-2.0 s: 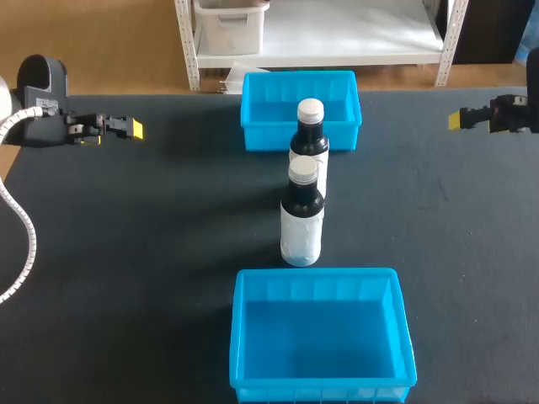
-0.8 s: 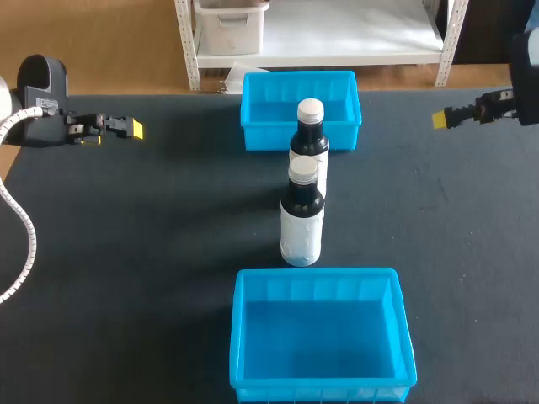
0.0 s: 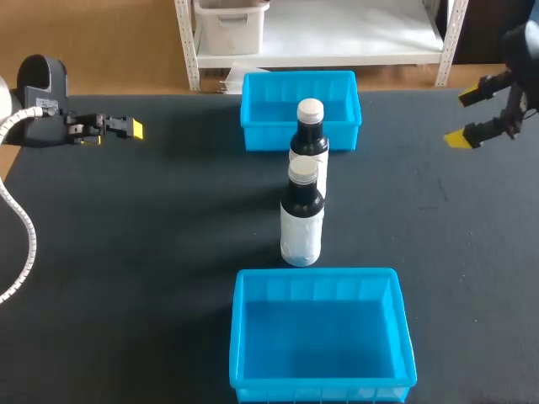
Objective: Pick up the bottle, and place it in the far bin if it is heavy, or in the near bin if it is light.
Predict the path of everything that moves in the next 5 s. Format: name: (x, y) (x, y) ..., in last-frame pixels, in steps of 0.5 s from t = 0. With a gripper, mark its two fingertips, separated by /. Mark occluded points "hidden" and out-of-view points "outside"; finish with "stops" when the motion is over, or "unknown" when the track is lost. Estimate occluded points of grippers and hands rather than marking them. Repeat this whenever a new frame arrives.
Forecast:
dark bottle with white label and cap: (302, 214) (302, 214) (302, 214) (302, 214) (302, 214) (302, 214) (303, 216) (306, 215) (346, 194) (392, 172) (420, 156)
robot's right gripper: (448, 140)/(460, 103) (398, 177)/(395, 136) (361, 194)/(355, 152) (328, 213)/(324, 174) (309, 211)/(305, 172) (296, 214)/(291, 176) (295, 207)/(292, 184) (297, 200)/(295, 182) (338, 178)/(339, 161) (385, 156)/(388, 138) (413, 139)/(416, 120)

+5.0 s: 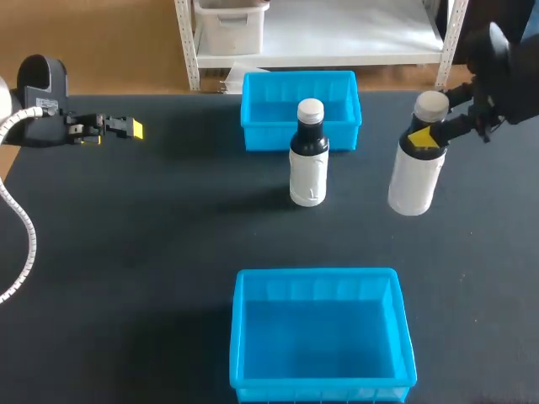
dark bottle with white label and cap: (420, 156) (399, 164) (346, 213) (291, 257) (285, 283) (285, 292) (288, 297) stops
robot's right gripper: (413, 139)/(416, 120) (394, 148)/(393, 125) (340, 194)/(334, 168) (287, 247)/(275, 220) (279, 273)/(264, 248) (278, 287)/(264, 261) (283, 295)/(267, 267) (313, 290)/(288, 242) (375, 219)/(367, 177) (361, 173)/(359, 136) (332, 143)/(329, 109)

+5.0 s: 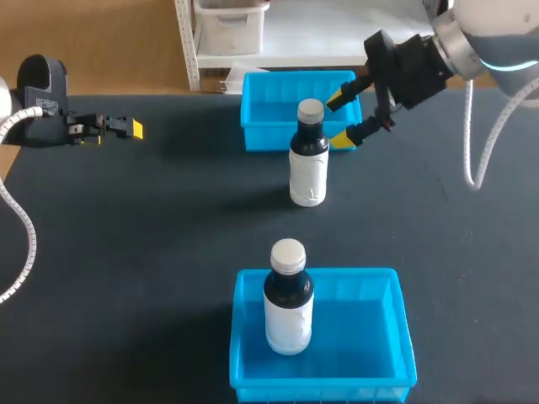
dark bottle with white label and cap: (309, 155) (309, 155) (309, 155) (309, 155) (312, 153) (337, 138) (392, 125) (424, 122) (416, 153) (393, 203) (367, 245)
robot's right gripper: (332, 143)/(329, 109) (312, 147)/(307, 115) (308, 149)/(303, 117) (305, 146)/(302, 123) (304, 140)/(302, 125) (330, 122)/(329, 107) (386, 107)/(386, 91) (422, 106)/(419, 87) (420, 139)/(410, 116) (400, 193)/(382, 169) (373, 238)/(349, 215)

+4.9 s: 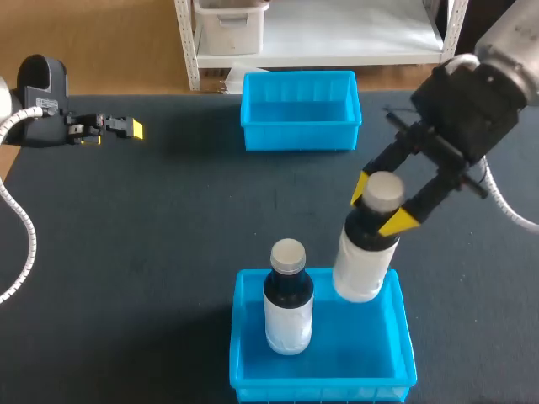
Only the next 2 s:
dark bottle with white label and cap: (369, 238) (360, 274) (359, 281) (358, 288) (358, 293)
robot's right gripper: (377, 230)/(354, 207) (368, 264)/(344, 242) (365, 283)/(342, 263) (366, 290)/(339, 266) (398, 281)/(355, 240)

